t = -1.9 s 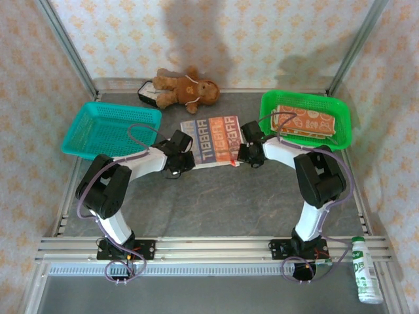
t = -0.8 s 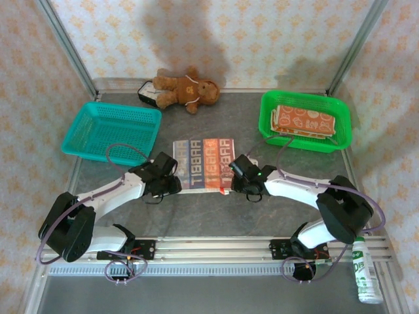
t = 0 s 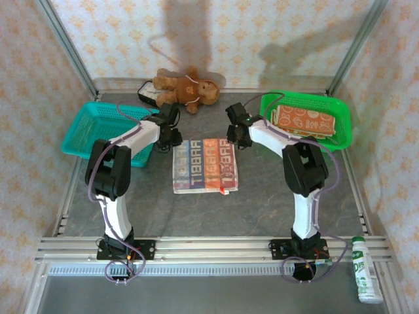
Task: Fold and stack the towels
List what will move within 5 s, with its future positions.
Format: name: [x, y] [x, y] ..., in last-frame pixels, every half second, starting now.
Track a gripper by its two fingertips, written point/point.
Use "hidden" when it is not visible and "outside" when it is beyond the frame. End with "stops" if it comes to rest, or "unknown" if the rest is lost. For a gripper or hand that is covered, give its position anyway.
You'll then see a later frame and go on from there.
robot's left gripper: [171, 145]/[176, 143] [171, 146]/[176, 144] [171, 144]/[176, 143] [170, 139]/[176, 138] [173, 142]/[173, 142] [172, 135]/[172, 135] [171, 137]/[174, 137] [178, 140]/[182, 139] [178, 138]/[183, 136] [179, 138]/[179, 138] [180, 140]/[180, 140]

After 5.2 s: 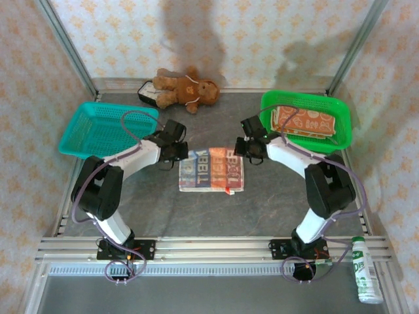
striped towel with lettering: [211, 169] [211, 174] [211, 174] [211, 175] [212, 176] [212, 176] [212, 176] [212, 177] [213, 181] [214, 184] [214, 187]
robot's left gripper: [181, 154]/[181, 154] [172, 173]/[185, 171] [176, 169]/[185, 167] [174, 176]/[182, 174] [175, 176]/[182, 175] [177, 177]/[181, 175] [180, 176]/[183, 175] [179, 174]/[179, 174] [177, 177]/[177, 177] [180, 193]/[180, 193] [179, 188]/[179, 188]
robot's right gripper: [240, 150]/[240, 150] [239, 169]/[247, 171] [236, 165]/[243, 167] [238, 171]/[244, 172] [240, 172]/[245, 174] [240, 174]/[244, 175] [239, 173]/[242, 173] [241, 171]/[241, 171] [245, 172]/[245, 172] [248, 185]/[248, 185] [248, 184]/[248, 184]

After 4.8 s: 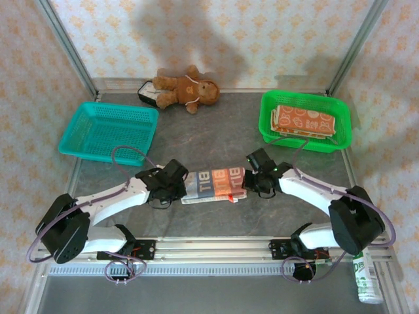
striped towel with lettering: [214, 185] [213, 189] [213, 194] [213, 194] [213, 194] [213, 194] [213, 194] [215, 193] [229, 166] [235, 136] [250, 120]
robot's left gripper: [179, 193]/[179, 193] [177, 193]/[177, 193] [176, 204]/[178, 204] [174, 196]/[184, 194] [177, 197]/[183, 196] [177, 197]/[183, 196] [177, 197]/[183, 196] [174, 196]/[187, 193] [165, 184]/[188, 178] [164, 183]/[186, 176] [161, 183]/[183, 175]
robot's right gripper: [248, 185]/[248, 185] [247, 190]/[247, 190] [245, 199]/[247, 199] [241, 190]/[250, 192] [239, 191]/[248, 193] [237, 189]/[246, 191] [240, 192]/[243, 192] [244, 189]/[244, 189] [251, 150]/[251, 150] [252, 115]/[252, 115] [269, 100]/[269, 100]

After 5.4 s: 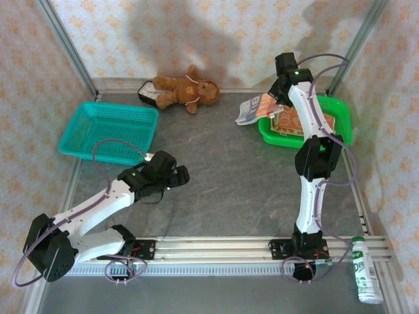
striped towel with lettering: [262, 108] [269, 109] [277, 110] [282, 111] [287, 112] [290, 111] [290, 109] [292, 107] stops
robot's right gripper: [282, 99]/[282, 99] [305, 95]/[305, 95] [307, 104]/[307, 104] [308, 107]/[308, 107] [312, 104]/[312, 104] [312, 96]/[312, 96] [312, 92]/[312, 92] [314, 91]/[314, 91] [313, 91]/[313, 91] [307, 86]/[307, 86] [308, 86]/[308, 86]

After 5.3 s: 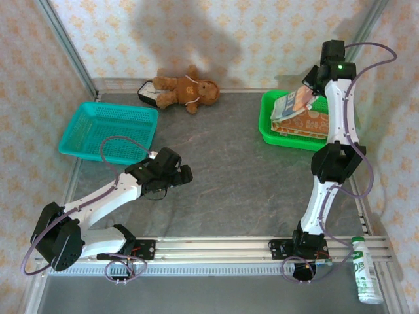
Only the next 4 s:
striped towel with lettering: [293, 104] [293, 111] [295, 115] [299, 116] [302, 118] stops
teal plastic basket: [110, 132] [110, 132] [110, 132] [110, 132] [110, 132] [110, 131] [107, 130] [106, 124] [107, 122]
robot's left gripper: [164, 182]/[187, 175] [164, 182]/[187, 175] [164, 182]/[186, 175] [162, 183]/[184, 175] [156, 178]/[180, 171] [130, 163]/[155, 156] [110, 162]/[134, 156] [115, 147]/[139, 140] [120, 141]/[143, 136]
robot's right gripper: [314, 86]/[314, 86] [312, 98]/[312, 98] [320, 107]/[320, 107] [317, 104]/[324, 109] [311, 102]/[331, 113] [289, 122]/[311, 133] [290, 152]/[312, 160] [284, 147]/[305, 153] [283, 143]/[304, 148]

